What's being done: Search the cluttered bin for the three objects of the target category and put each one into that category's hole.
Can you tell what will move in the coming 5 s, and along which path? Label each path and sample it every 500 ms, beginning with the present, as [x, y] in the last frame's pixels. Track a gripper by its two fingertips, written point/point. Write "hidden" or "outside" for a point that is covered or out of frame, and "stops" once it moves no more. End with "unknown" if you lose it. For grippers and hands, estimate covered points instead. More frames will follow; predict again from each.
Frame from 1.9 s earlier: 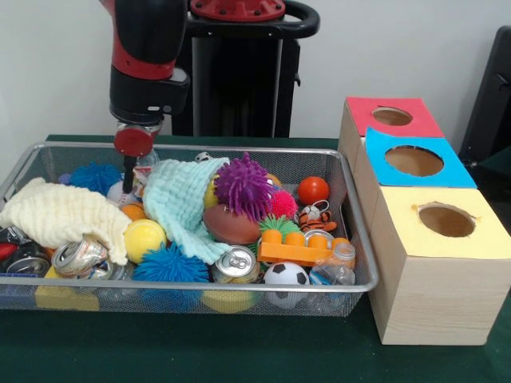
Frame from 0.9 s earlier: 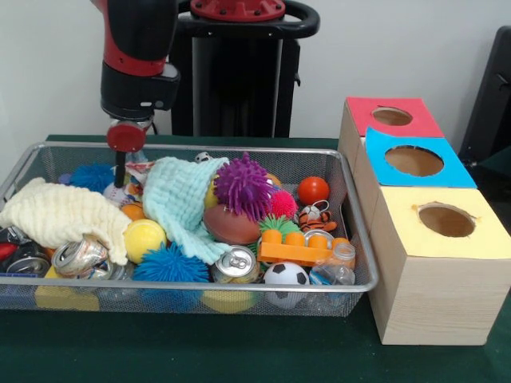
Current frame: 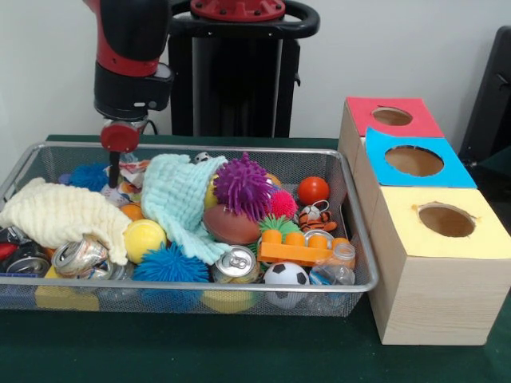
crumpled polka-dot paper: [137, 178] [138, 176] [139, 176] [143, 173] [146, 167] [144, 152] [127, 166] [124, 169] stops
gripper: [114, 180]/[114, 166] [117, 176]/[117, 171] [118, 174]/[118, 174] [121, 171]/[121, 171] [131, 147]/[131, 147] [131, 117]/[131, 117] [135, 96]/[135, 96] [141, 83]/[141, 83] [134, 81]/[134, 81] [121, 88]/[117, 76] [114, 89]/[111, 77]

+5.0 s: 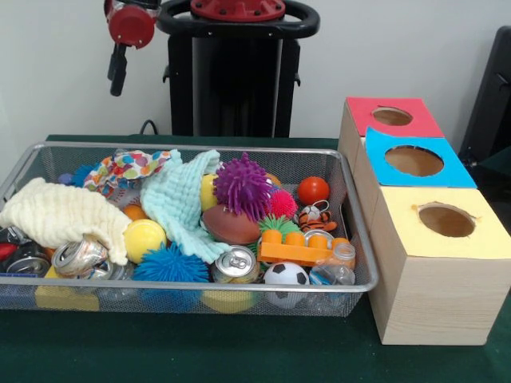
crumpled polka-dot paper: [124, 169] [124, 169] [124, 169] [126, 169] [130, 170] [132, 172] [127, 170] [114, 165] [107, 166] [102, 172] [108, 180]
gripper: [114, 89]/[111, 77] [103, 111]/[100, 99] [103, 144]/[101, 131] [141, 159]/[137, 146] [170, 164]/[164, 151] [175, 164]/[168, 151] [168, 155]/[161, 142] [146, 149]/[141, 136] [109, 153]/[105, 140] [102, 162]/[98, 150] [125, 179]/[119, 167]

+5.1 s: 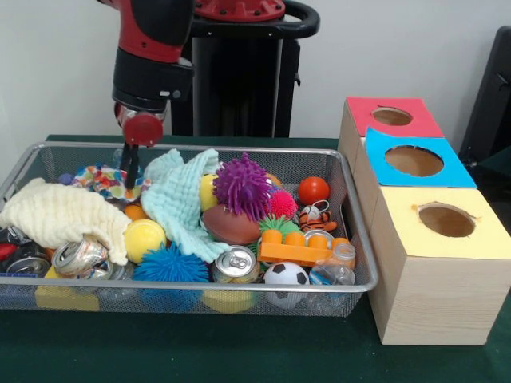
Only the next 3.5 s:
crumpled polka-dot paper: [109, 182] [107, 183] [110, 184] [112, 170] [131, 118] [114, 68] [142, 40] [195, 61]
gripper: [130, 183]/[124, 171] [132, 184]/[128, 177] [137, 182]/[137, 182] [141, 167]/[141, 167] [160, 108]/[160, 108] [141, 61]/[141, 61] [178, 34]/[178, 34] [224, 50]/[224, 50]

